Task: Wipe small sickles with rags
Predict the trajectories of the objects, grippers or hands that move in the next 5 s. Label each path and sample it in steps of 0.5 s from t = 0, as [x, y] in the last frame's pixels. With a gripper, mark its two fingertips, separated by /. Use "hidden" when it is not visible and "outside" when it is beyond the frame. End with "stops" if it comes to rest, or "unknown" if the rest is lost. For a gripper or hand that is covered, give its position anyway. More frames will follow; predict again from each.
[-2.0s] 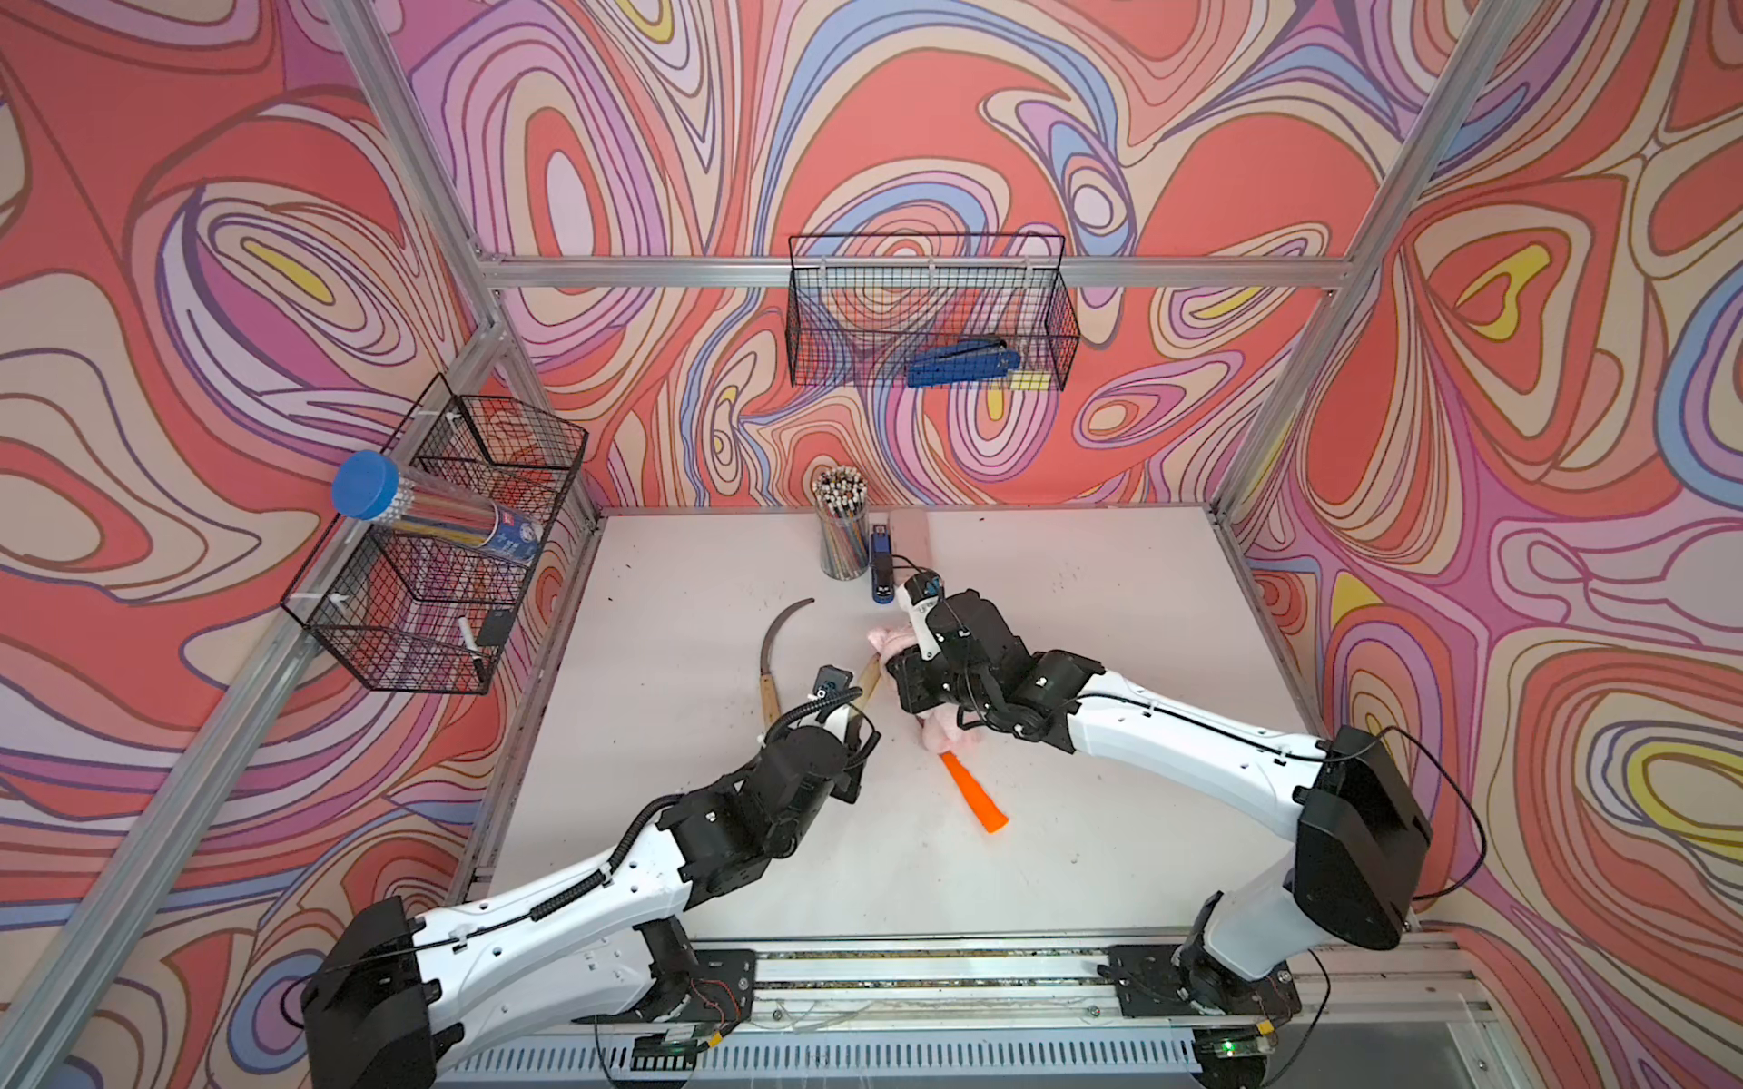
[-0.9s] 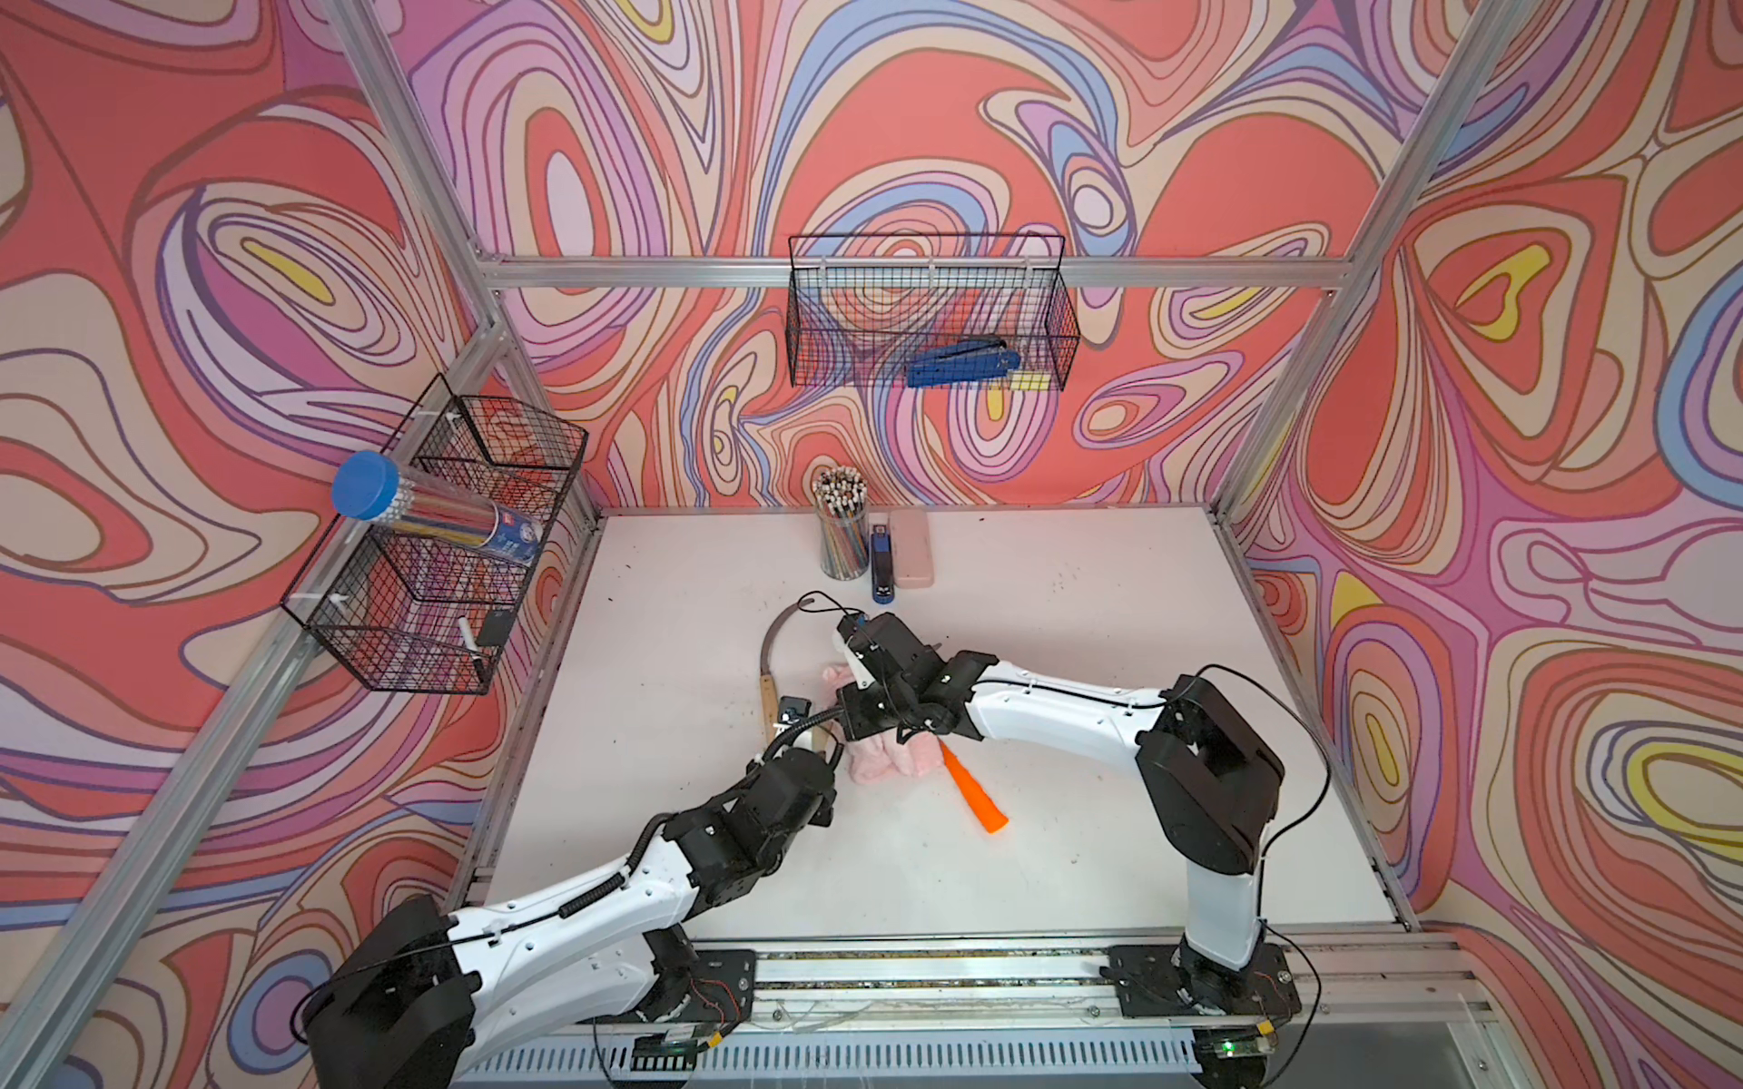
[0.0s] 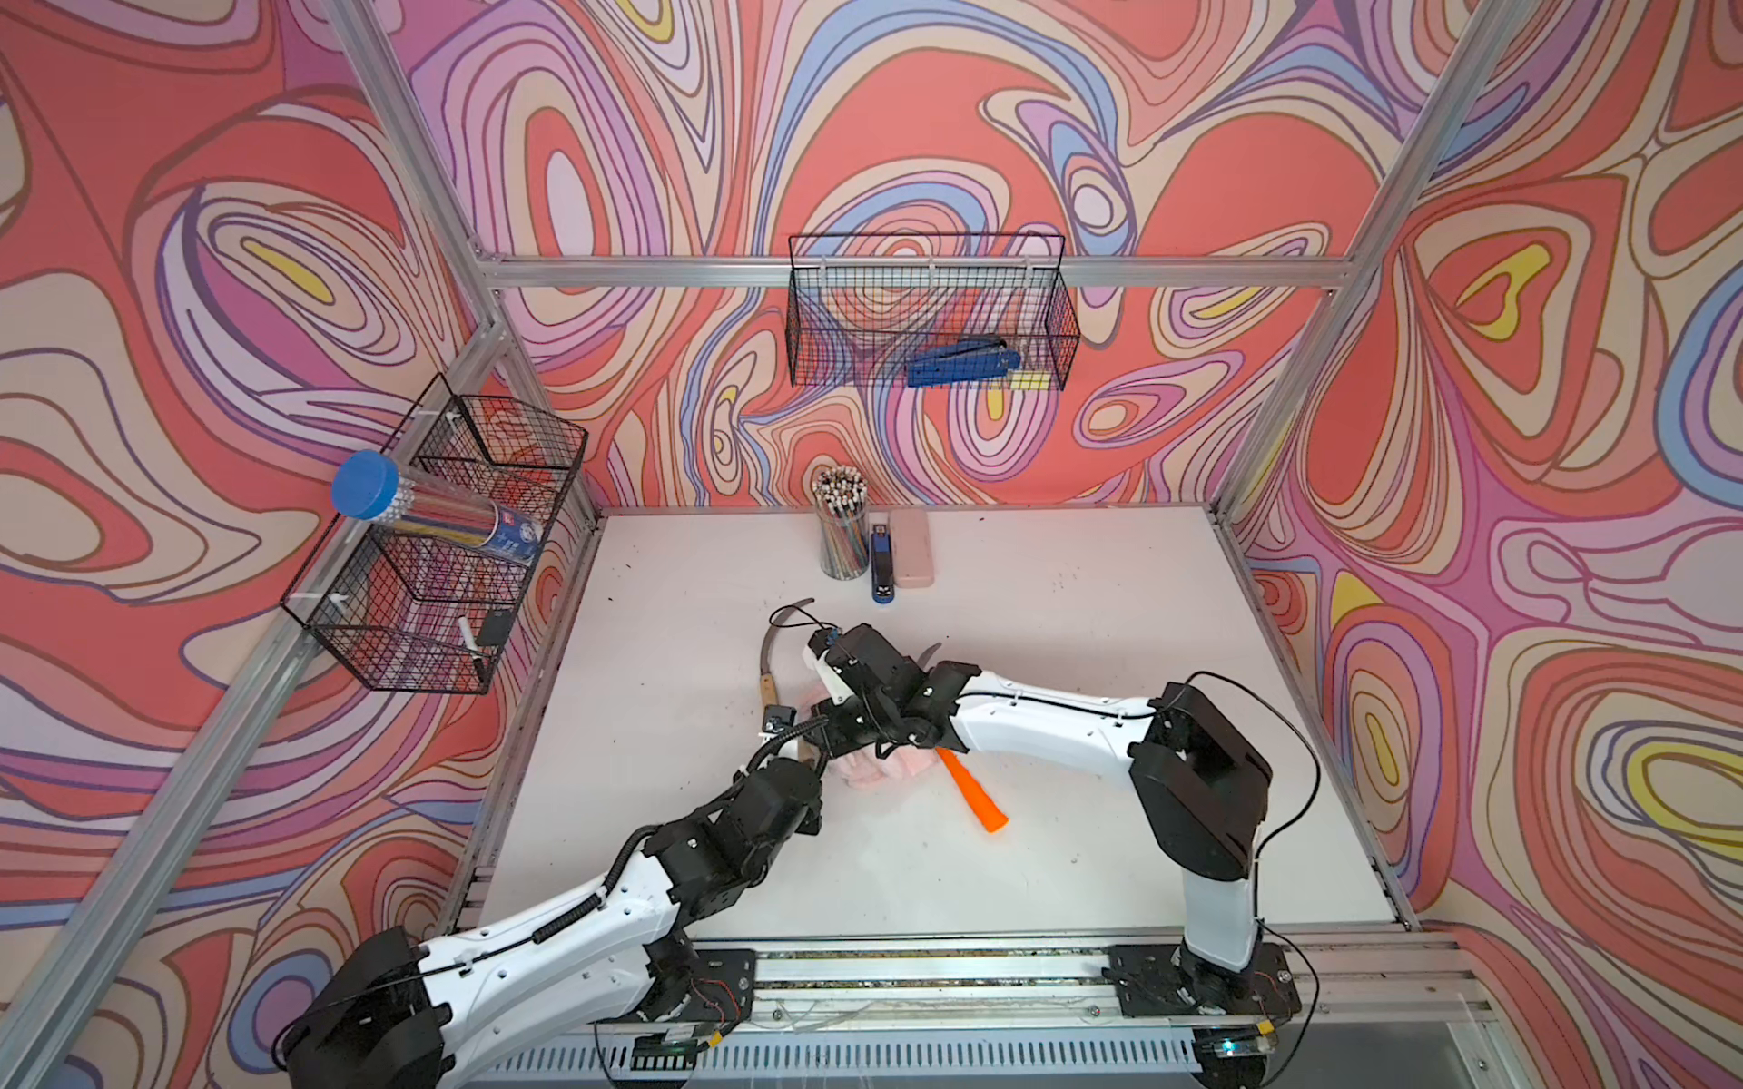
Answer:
pink rag: [874, 746] [866, 743] [869, 746] [869, 717] [876, 665] [867, 599] [824, 620] [808, 642] [814, 640] [829, 625] [865, 615]
robot's right gripper: [807, 735]/[811, 734] [813, 739]/[817, 737] [808, 742]/[812, 740] [857, 705]/[862, 704] [882, 610]/[887, 609] [848, 587]/[853, 585] [809, 617]/[814, 615] [800, 625]/[804, 624] [824, 653]/[828, 652] [858, 642]/[863, 641] [907, 633]/[912, 633]

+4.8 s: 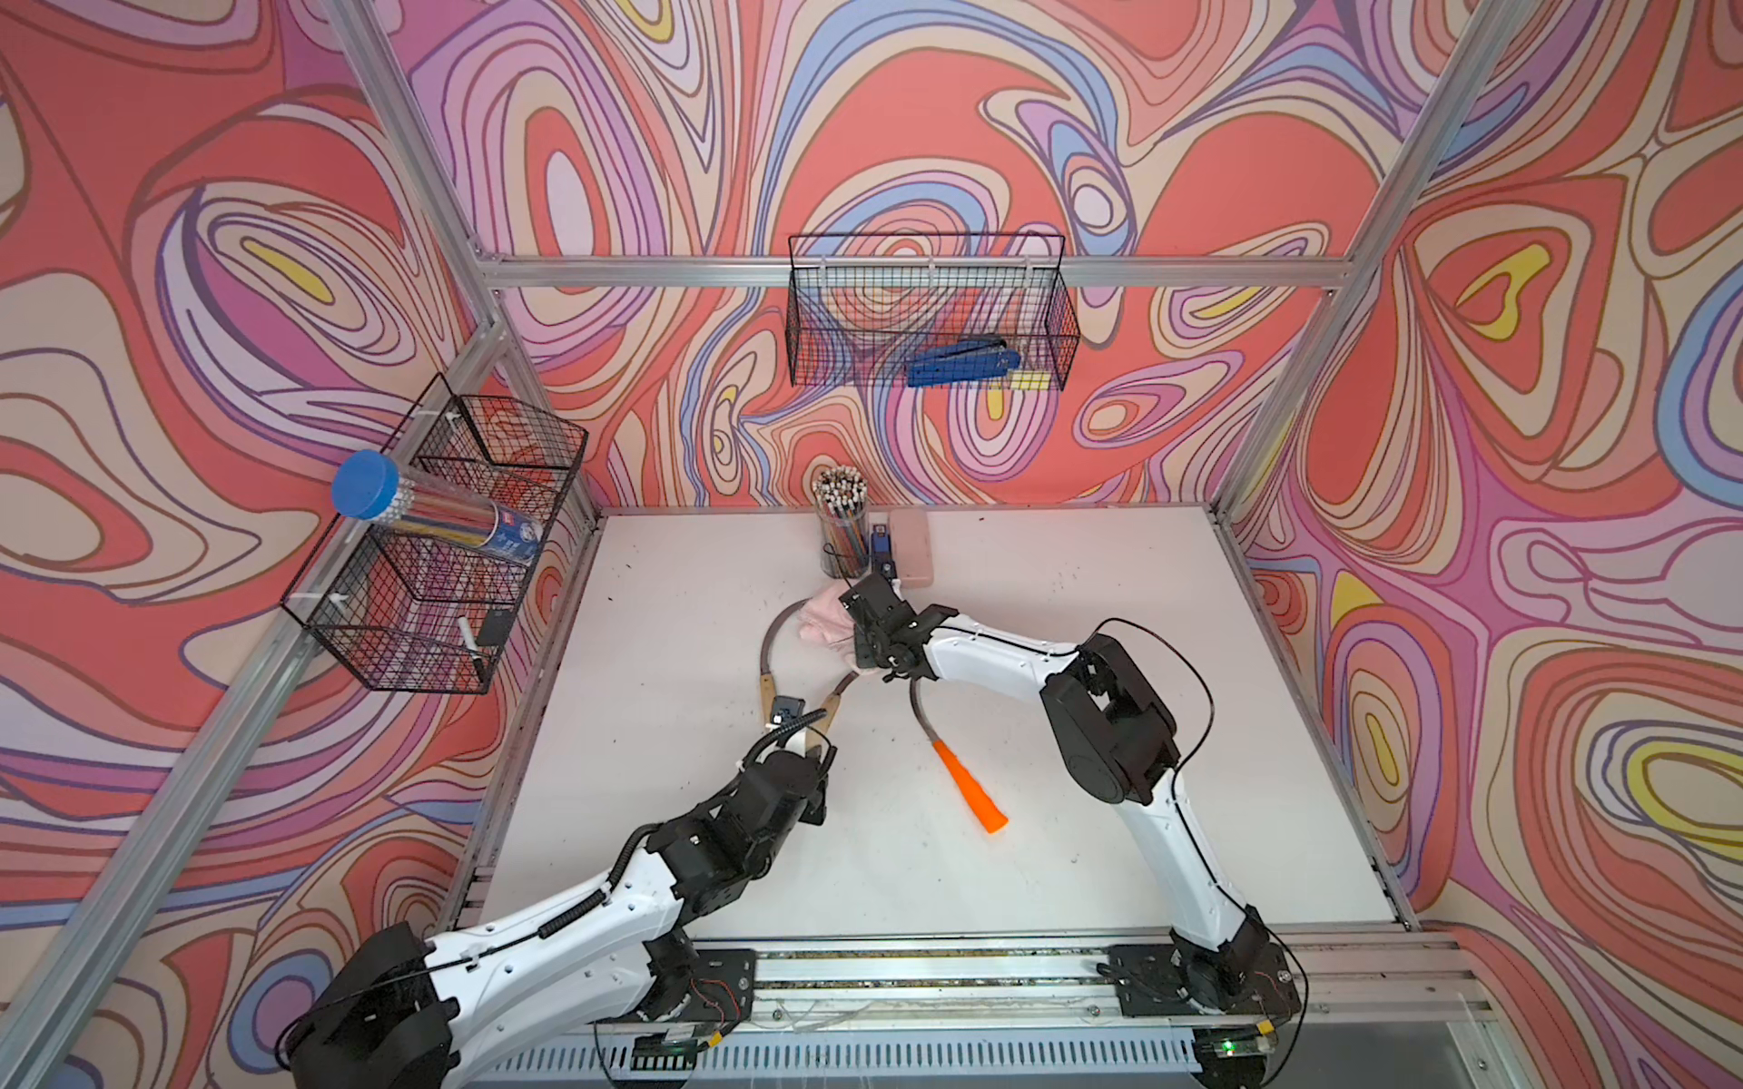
pink rag: [844, 618] [880, 612] [855, 614] [824, 637] [835, 632] [877, 619] [911, 601] [889, 600] [888, 599] [882, 623] [853, 634]
robot's right gripper: [883, 638]/[887, 638] [927, 622]/[932, 622] [827, 659]/[832, 657] [811, 658]/[816, 656] [870, 641]/[875, 640] [913, 633]/[918, 632] [961, 608]/[965, 608] [904, 573]/[909, 572] [857, 617]/[862, 616] [833, 651]/[838, 650] [827, 662]/[831, 662]

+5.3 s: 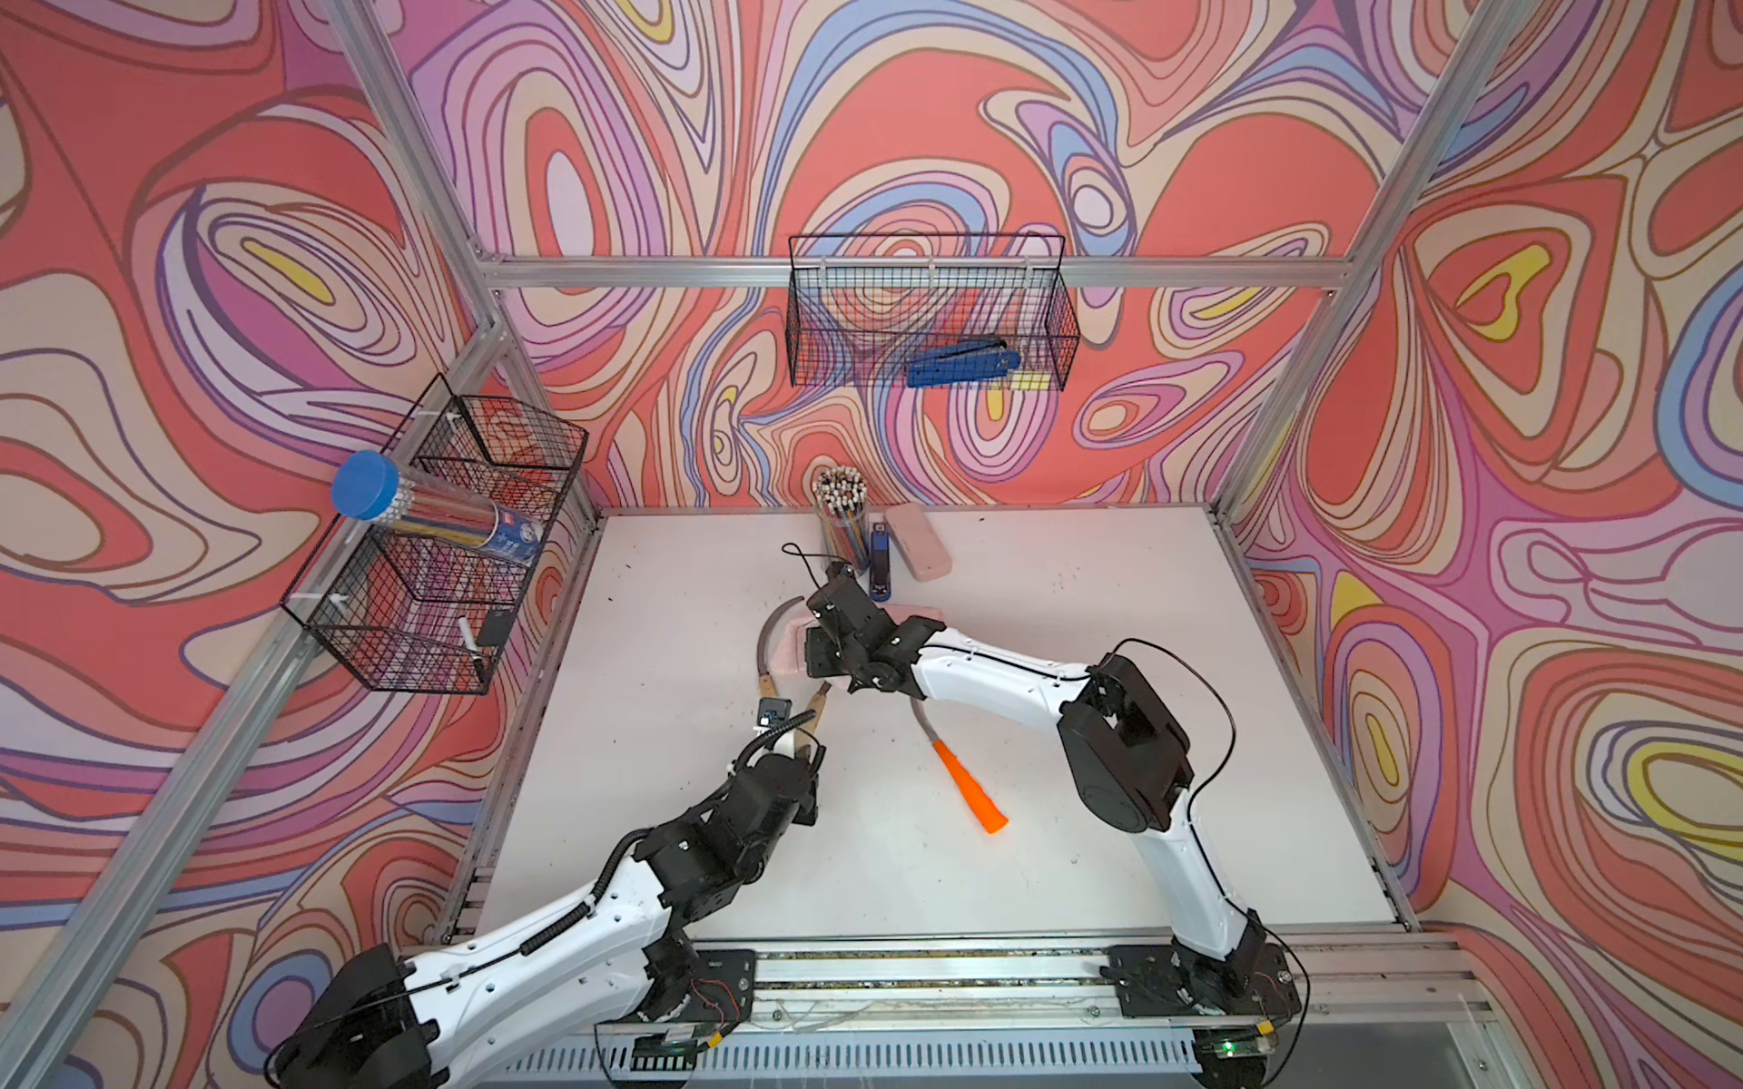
pink rag: [836, 640] [804, 639] [809, 635] [850, 627] [869, 622] [845, 619] [841, 623] [853, 623] [846, 621] stops
robot's right gripper: [816, 646]/[821, 646] [802, 647]/[807, 647] [827, 661]/[831, 661] [894, 635]/[898, 635] [899, 632]/[904, 632] [804, 662]/[809, 661] [812, 662]/[817, 661] [881, 637]/[885, 637] [836, 656]/[840, 655] [829, 659]/[833, 658] [882, 641]/[886, 641]

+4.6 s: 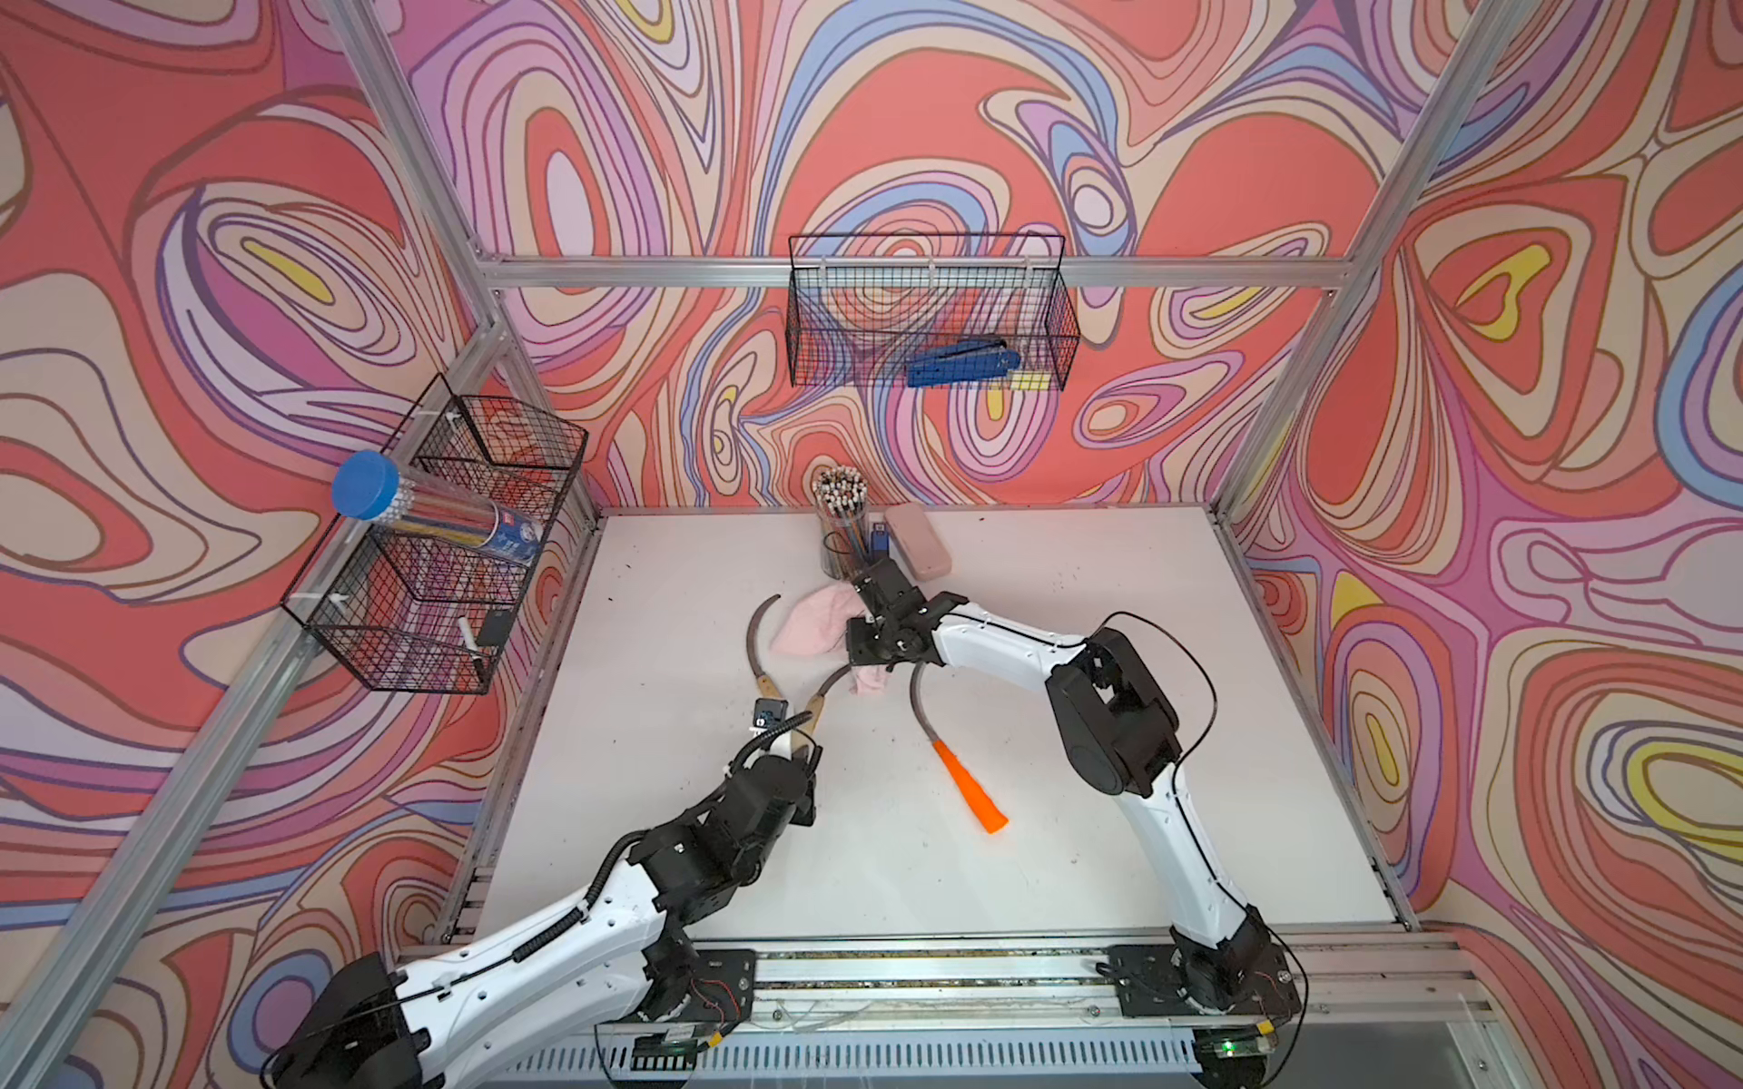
pink rag: [836, 626] [838, 626] [840, 627] [845, 630] [850, 633] [853, 639] [855, 614] [1018, 577] [1045, 617] [1036, 623] [898, 664]
robot's left gripper: [788, 746]/[803, 748] [788, 746]/[803, 748] [786, 746]/[800, 748] [789, 747]/[804, 749] [795, 746]/[809, 748] [790, 746]/[805, 748] [783, 745]/[798, 747] [784, 745]/[799, 746] [822, 746]/[836, 743] [789, 714]/[800, 705] [793, 692]/[799, 681]
robot's right gripper: [857, 646]/[861, 646] [868, 648]/[873, 648] [811, 673]/[816, 672] [857, 659]/[862, 659] [888, 652]/[892, 652] [852, 659]/[856, 659] [849, 617]/[854, 617] [1038, 563]/[1043, 565] [1037, 595]/[1043, 596] [1030, 594]/[1035, 595] [901, 647]/[906, 646]

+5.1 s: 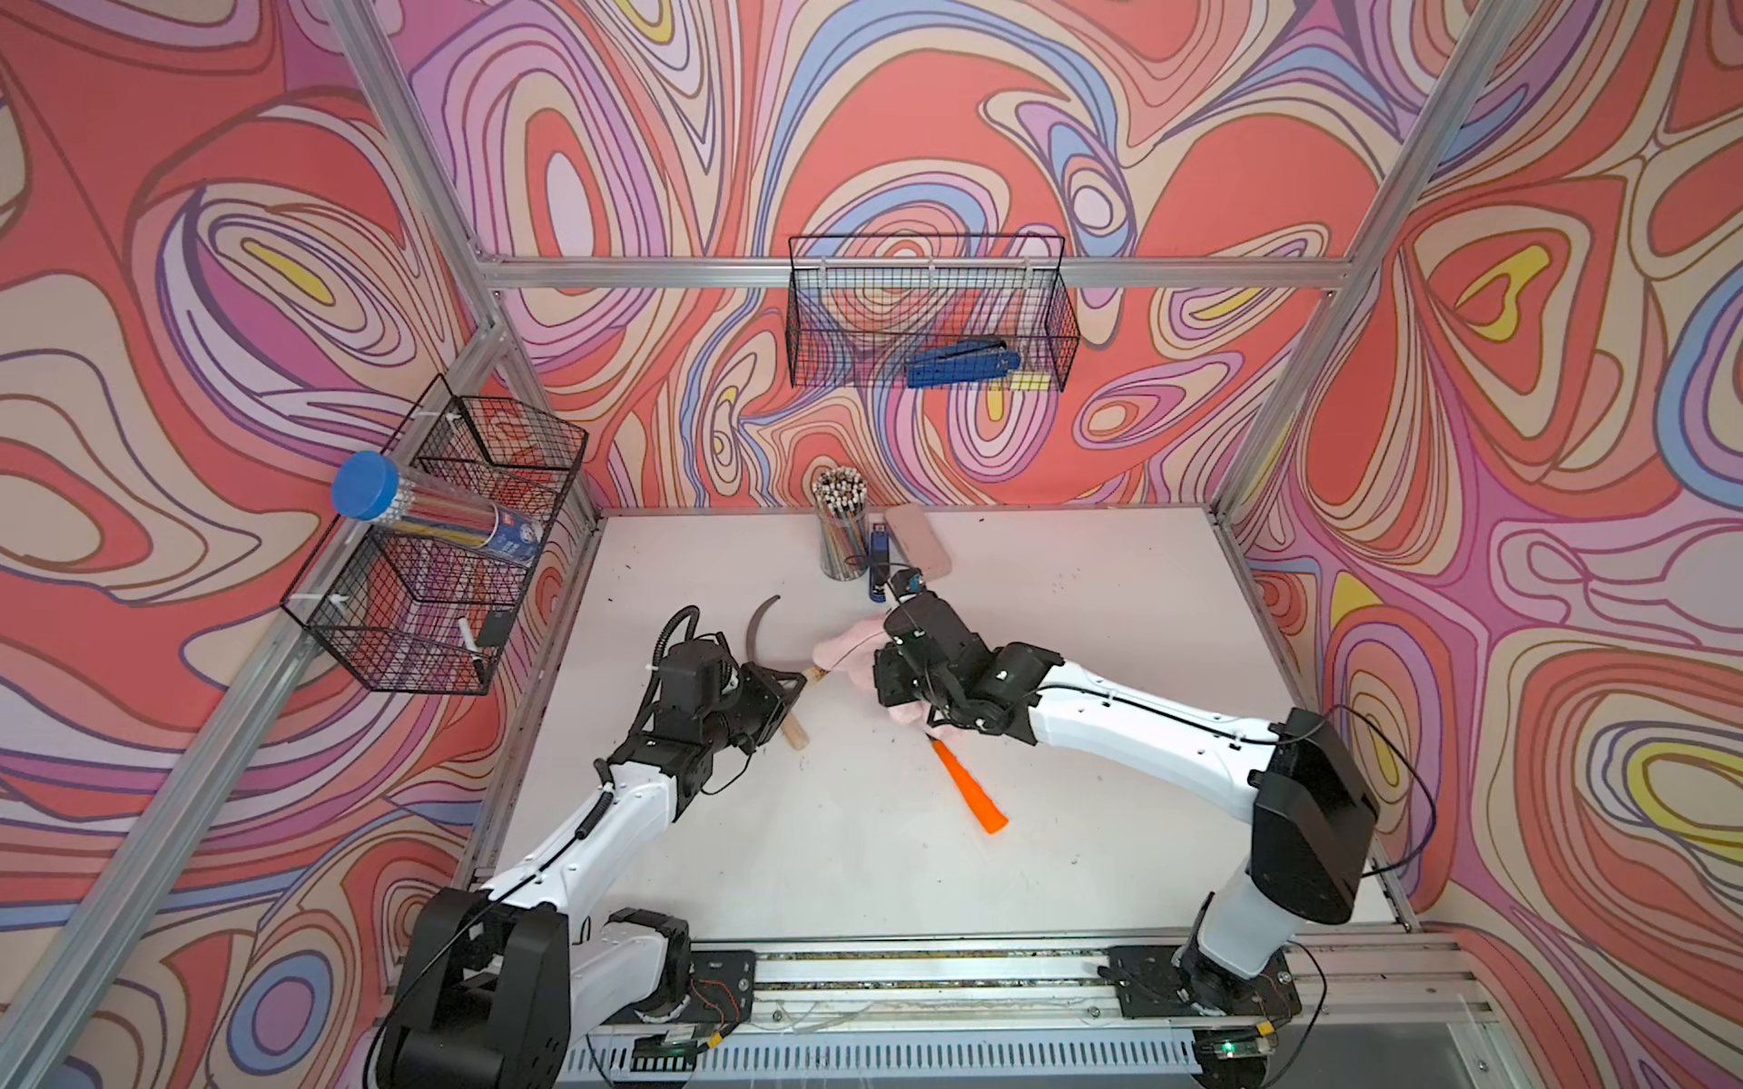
pink rag: [877, 670] [873, 670] [869, 670] [871, 672] [871, 670] [869, 670] [869, 670] [877, 678] [874, 681] [840, 737] [838, 749]
wooden-handled sickle: [836, 662] [839, 643] [841, 624] [845, 613] [846, 604] [845, 604] [850, 604] [855, 583] [823, 580] stops
robot's left gripper: [797, 690]/[802, 679] [797, 671]/[802, 662] [808, 667]/[813, 659] [826, 669]/[831, 661] [832, 674]/[837, 666] [834, 679]/[839, 671] [842, 682]/[847, 673] [838, 660]/[842, 653] [805, 653]/[808, 645] [796, 661]/[800, 654] [809, 663]/[814, 655]
robot's right gripper: [884, 656]/[889, 655] [855, 657]/[861, 656] [836, 640]/[841, 639] [843, 641]/[848, 640] [839, 642]/[843, 640] [838, 647]/[843, 645] [847, 647]/[852, 645] [848, 648]/[853, 647] [846, 656]/[851, 655] [787, 705]/[792, 703] [796, 703]/[801, 701]

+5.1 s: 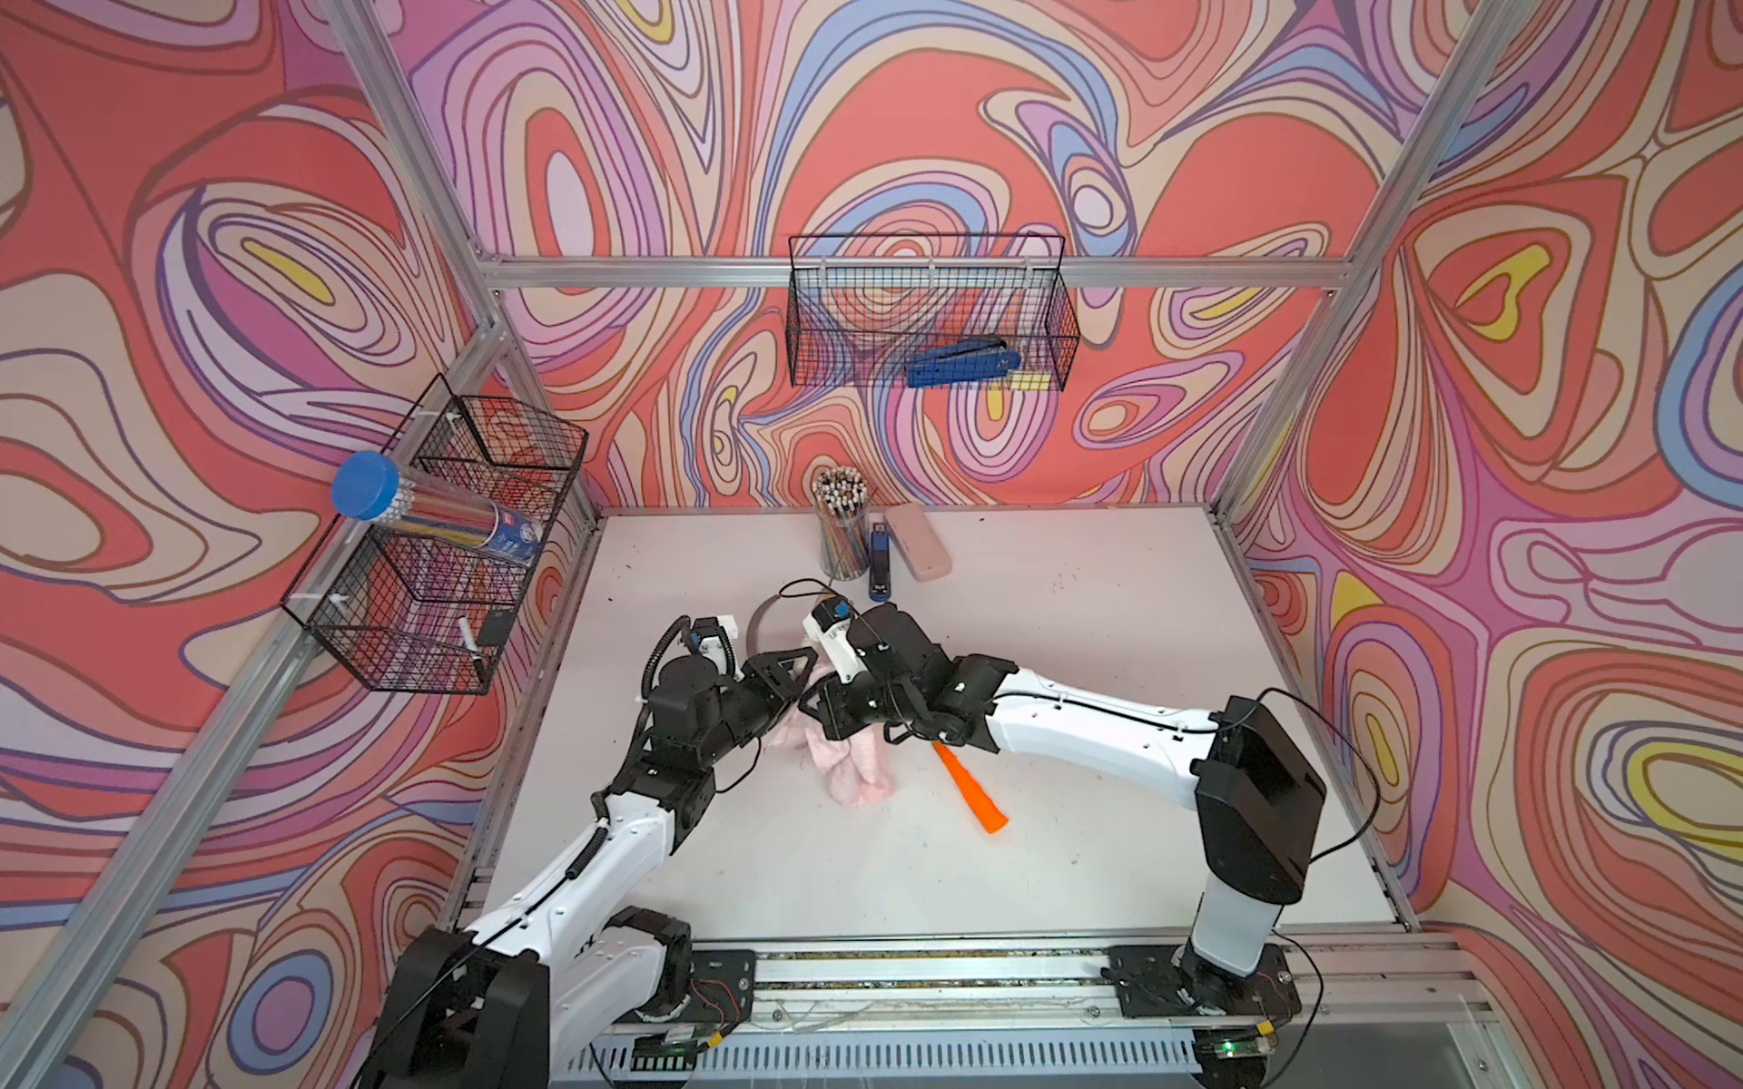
pink rag: [839, 749] [877, 705] [871, 698] [864, 690] [888, 681] [899, 678] [869, 707] [887, 692] [905, 678] stops
wooden-handled sickle: [836, 588] [861, 588] [860, 595] [859, 603] [874, 611] [885, 610] [871, 596] [881, 601] [890, 607] stops
robot's left gripper: [811, 663]/[816, 656] [830, 670]/[835, 663] [847, 687]/[852, 680] [835, 681]/[841, 673] [844, 686]/[850, 679] [851, 690]/[857, 683] [843, 676]/[848, 669] [854, 682]/[859, 675] stops
robot's right gripper: [801, 700]/[805, 698] [847, 660]/[851, 659] [888, 621]/[893, 621] [843, 671]/[848, 669] [871, 656]/[876, 655] [876, 652]/[881, 651] [830, 703]/[835, 701] [880, 657]/[884, 656] [886, 645]/[891, 644] [857, 649]/[862, 647] [892, 628]/[896, 627]

